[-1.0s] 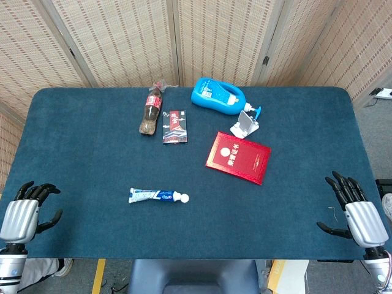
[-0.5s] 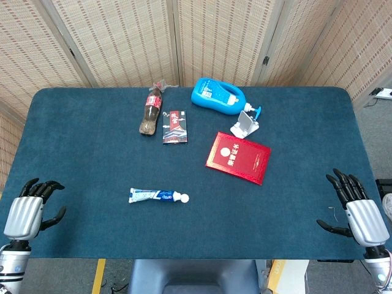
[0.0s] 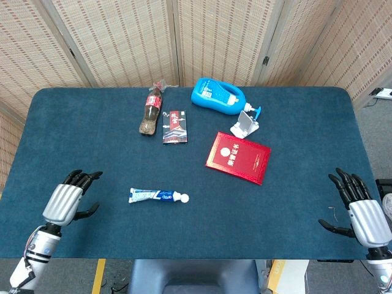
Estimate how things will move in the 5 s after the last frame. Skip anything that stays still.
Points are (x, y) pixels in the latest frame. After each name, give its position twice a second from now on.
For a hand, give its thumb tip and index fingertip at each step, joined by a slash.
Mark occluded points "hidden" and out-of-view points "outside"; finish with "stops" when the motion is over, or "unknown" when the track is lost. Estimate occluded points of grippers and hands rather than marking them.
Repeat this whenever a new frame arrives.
blue and white toothpaste tube: (157, 196) (157, 196) (157, 196) (157, 196) (158, 195) (159, 193) (157, 186) (162, 190) (165, 193) (165, 195) (162, 195)
left robot hand: (98, 203)/(102, 173) (133, 206)/(144, 180) (145, 205)/(152, 185) (149, 203)/(153, 187) (151, 200)/(155, 187) (152, 198)/(154, 186) (147, 190)/(151, 179) (151, 194)/(156, 182) (154, 197)/(159, 185) stops
right robot hand: (318, 221)/(329, 175) (320, 221)/(331, 175) (322, 221)/(333, 176) (323, 221)/(335, 176) (324, 222)/(336, 176) (323, 221)/(336, 175) (297, 214)/(301, 167) (244, 202)/(236, 157) (215, 204)/(200, 161) (201, 202)/(183, 161) (193, 199)/(173, 159)

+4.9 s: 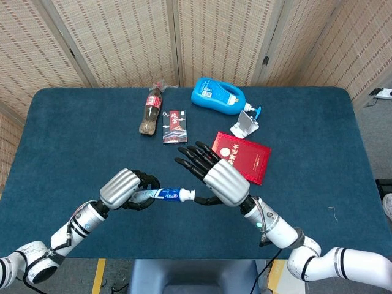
blue and white toothpaste tube: (162, 195) (161, 195) (157, 187) (159, 188) (159, 188) (160, 188) (156, 187) (157, 189) (154, 195) (151, 198) (150, 200)
left robot hand: (154, 198)/(159, 186) (153, 198)/(158, 186) (149, 192)/(153, 181) (154, 194)/(158, 182) (154, 193)/(158, 181) (157, 194)/(160, 182) (153, 193)/(157, 180) (150, 195)/(154, 183) (148, 199)/(154, 187) (137, 196)/(145, 166) (88, 192)/(88, 160)
right robot hand: (194, 199)/(175, 159) (190, 199)/(169, 159) (187, 214)/(173, 163) (172, 217)/(156, 166) (168, 216)/(152, 165) (163, 217)/(147, 164) (162, 217)/(147, 166) (190, 208)/(178, 154) (214, 199)/(205, 147) (231, 196)/(229, 145) (271, 199)/(273, 153)

